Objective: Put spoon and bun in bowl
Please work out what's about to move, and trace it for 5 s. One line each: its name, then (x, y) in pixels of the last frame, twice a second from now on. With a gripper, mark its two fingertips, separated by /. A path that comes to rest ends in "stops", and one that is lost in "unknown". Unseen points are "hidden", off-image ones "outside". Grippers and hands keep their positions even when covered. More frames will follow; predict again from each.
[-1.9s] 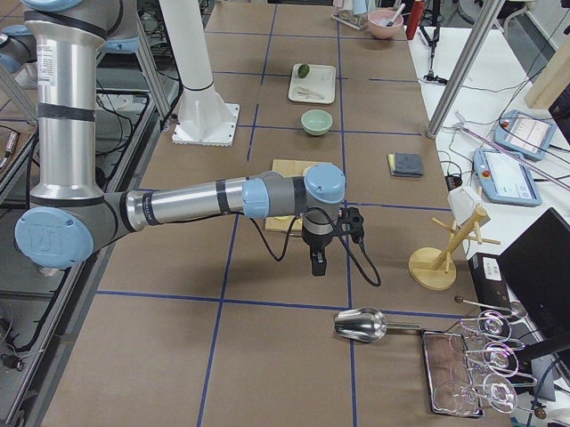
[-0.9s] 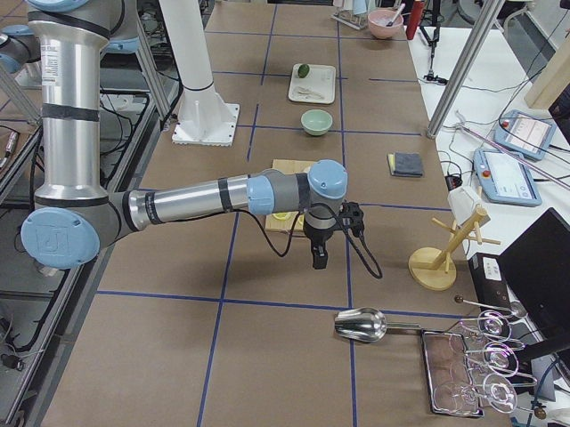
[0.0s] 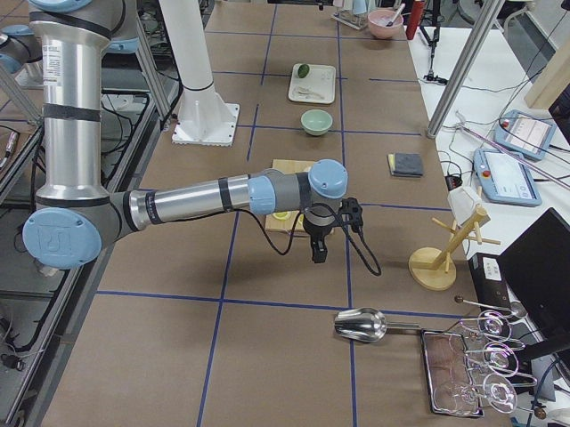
white spoon: (308, 93) (308, 93) (308, 93) (308, 93) (308, 93) (308, 93) (312, 95) (317, 99) (320, 106) (321, 118) (322, 128)
robot's left gripper: (328, 18)/(319, 24) (330, 53)/(321, 59) (324, 81)/(316, 88) (320, 88)/(313, 95) (317, 92)/(310, 99) (313, 96)/(311, 98) (314, 96)/(313, 96) (322, 102)/(322, 102) (324, 115)/(324, 115) (324, 116)/(319, 120) (333, 93)/(326, 100)
robot's right gripper: (310, 230)/(315, 258) (309, 230)/(315, 257) (309, 229)/(314, 257) (309, 229)/(314, 257) (309, 230)/(314, 257) (309, 230)/(314, 257) (309, 228)/(314, 255) (310, 225)/(314, 252) (310, 224)/(314, 251) (311, 218)/(315, 244) (319, 188)/(320, 212)

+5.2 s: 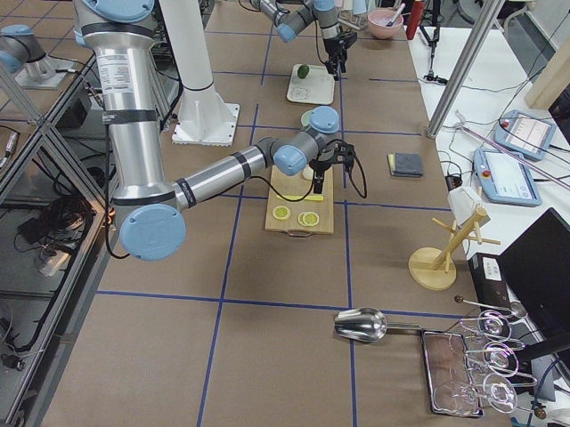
white bun: (310, 173) (310, 173) (310, 173) (310, 173) (310, 173) (312, 162) (315, 144) (318, 127) hidden hidden hidden
robot's left gripper: (342, 77)/(335, 84) (346, 50)/(339, 58) (346, 48)/(338, 56) (346, 48)/(338, 56) (346, 48)/(338, 56) (346, 46)/(338, 54) (343, 41)/(335, 49) (343, 40)/(335, 48) (343, 40)/(335, 48) (343, 40)/(335, 48) (349, 25)/(340, 33)
robot's right gripper: (319, 173)/(318, 194) (310, 155)/(308, 174) (313, 163)/(311, 179) (313, 166)/(311, 181) (312, 170)/(311, 175) (313, 156)/(312, 158) (327, 120)/(326, 122) (327, 109)/(326, 111) (325, 110)/(321, 119) (325, 121)/(318, 138) (327, 163)/(324, 184)

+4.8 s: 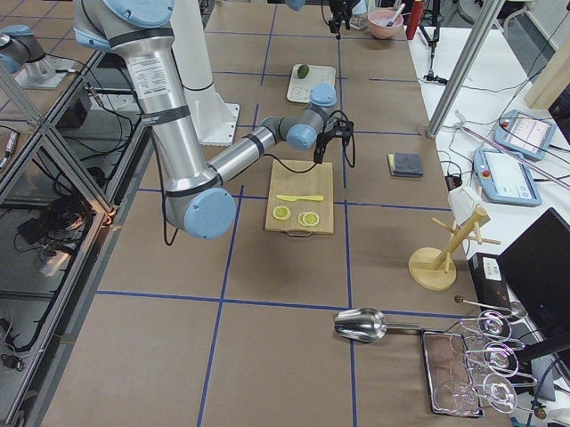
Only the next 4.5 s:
robot's left gripper: (346, 32)/(337, 41) (350, 12)/(341, 19) outside outside stops
robot's right gripper: (325, 145)/(320, 164) (331, 192)/(332, 215) (323, 234)/(329, 261) (311, 251)/(316, 280) (310, 249)/(314, 278) (307, 253)/(310, 282) (306, 253)/(310, 282) (307, 250)/(311, 279) (305, 254)/(308, 283) (306, 256)/(309, 286)

